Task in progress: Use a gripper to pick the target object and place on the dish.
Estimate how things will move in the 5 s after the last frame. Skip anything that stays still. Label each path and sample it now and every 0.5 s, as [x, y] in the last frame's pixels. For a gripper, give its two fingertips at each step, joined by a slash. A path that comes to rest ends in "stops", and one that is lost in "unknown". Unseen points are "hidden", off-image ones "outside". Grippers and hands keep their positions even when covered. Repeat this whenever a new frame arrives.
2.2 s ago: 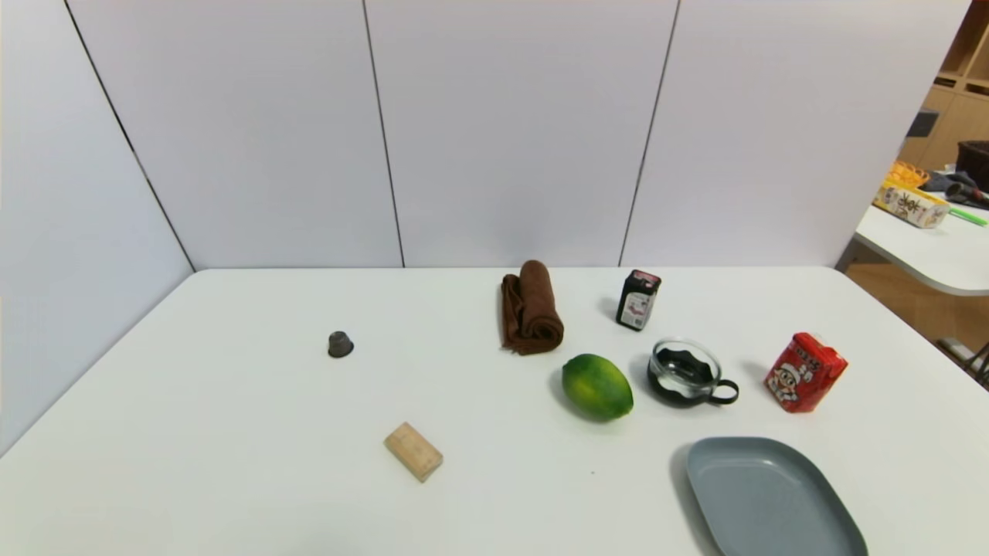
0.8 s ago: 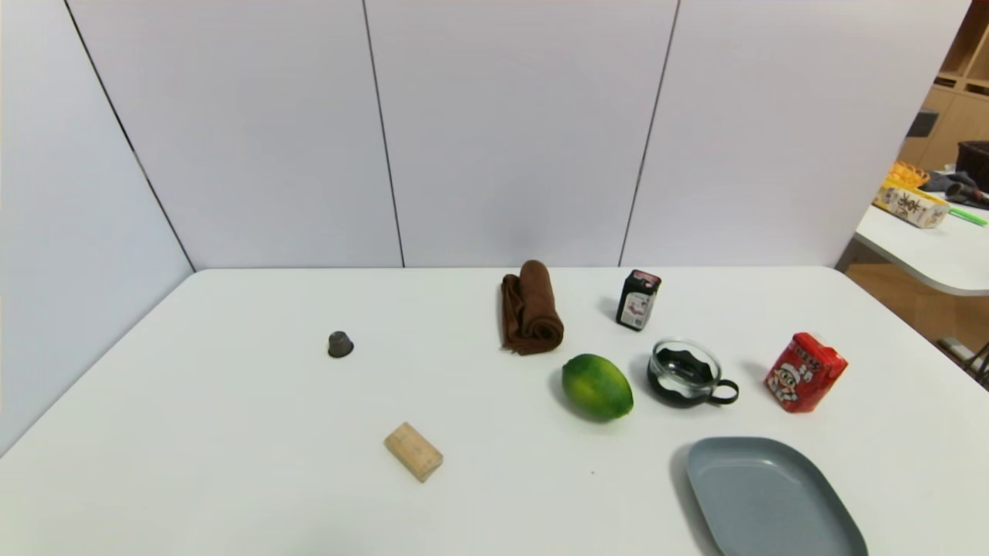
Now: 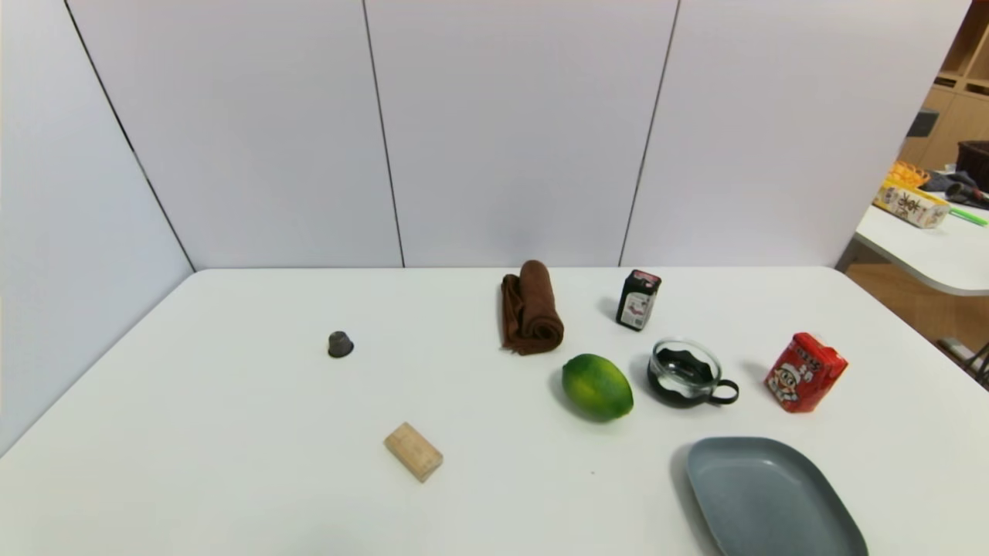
robot's right gripper: outside outside [682, 16]/outside [521, 162]/[599, 128] [492, 252]/[558, 221] [500, 275]/[561, 248] [511, 296]/[569, 269] [505, 302]/[560, 277] [514, 307]/[568, 283] [515, 315]/[568, 291] [504, 319]/[555, 295]

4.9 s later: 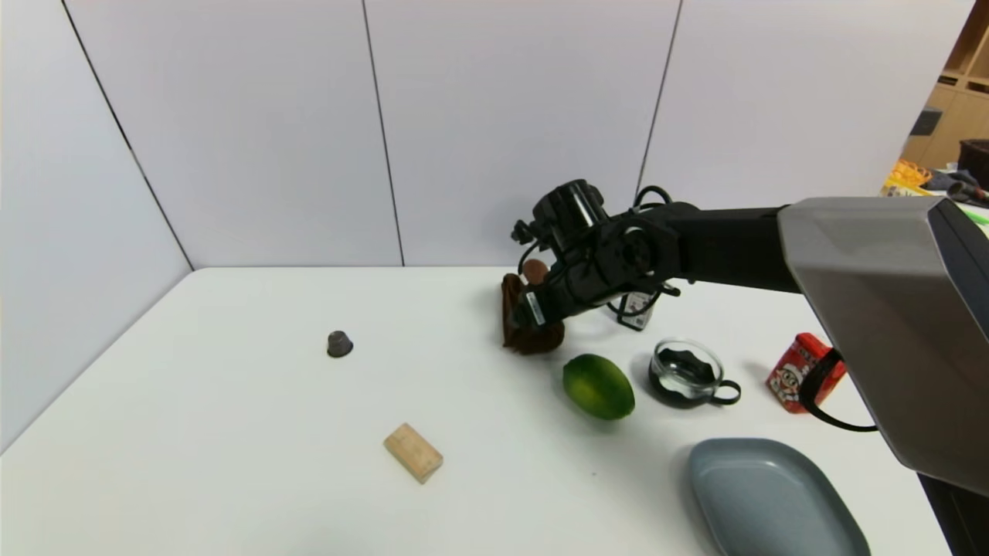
rolled brown towel: [532, 309] [532, 309] [533, 309] [534, 304] [532, 283] [553, 230] [615, 124] [798, 68] [977, 62] hidden hidden
robot's right gripper: [511, 320]/[564, 296] [500, 326]/[551, 302] [506, 329]/[550, 309] [523, 321]/[535, 316] [525, 295]/[535, 290] [546, 246]/[557, 241] [607, 143]/[620, 136] [810, 85]/[828, 73] outside stops

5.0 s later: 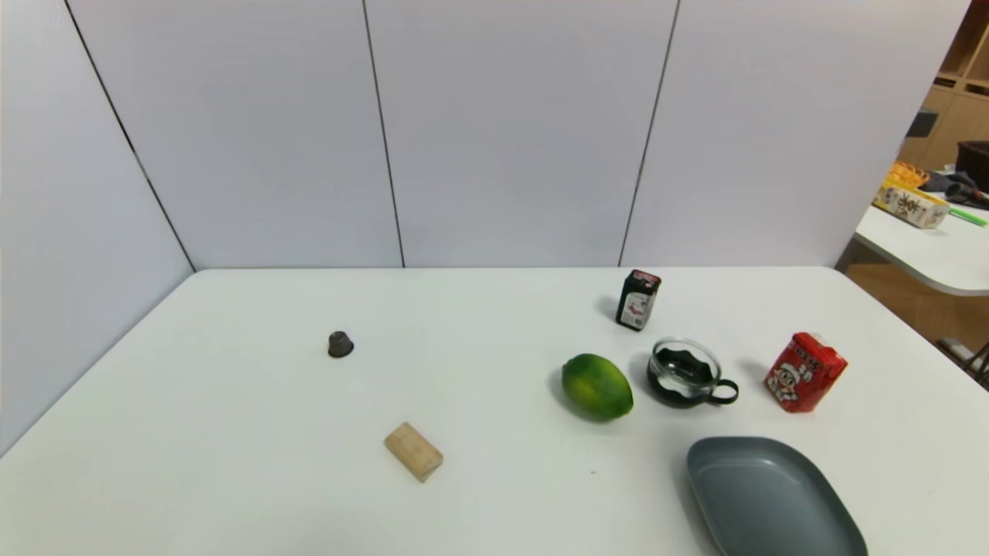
rolled brown towel: hidden [946, 454] [908, 485] [862, 487] [815, 484] [792, 474] [786, 478] [785, 486] stops
robot's right gripper: outside [986, 504]/outside [937, 552]/[943, 529] [865, 498]/[868, 477] [831, 527]/[832, 504] [807, 506]/[808, 486] [805, 527]/[807, 484] [806, 526]/[814, 448] [849, 420]/[881, 327] [979, 281]/outside outside

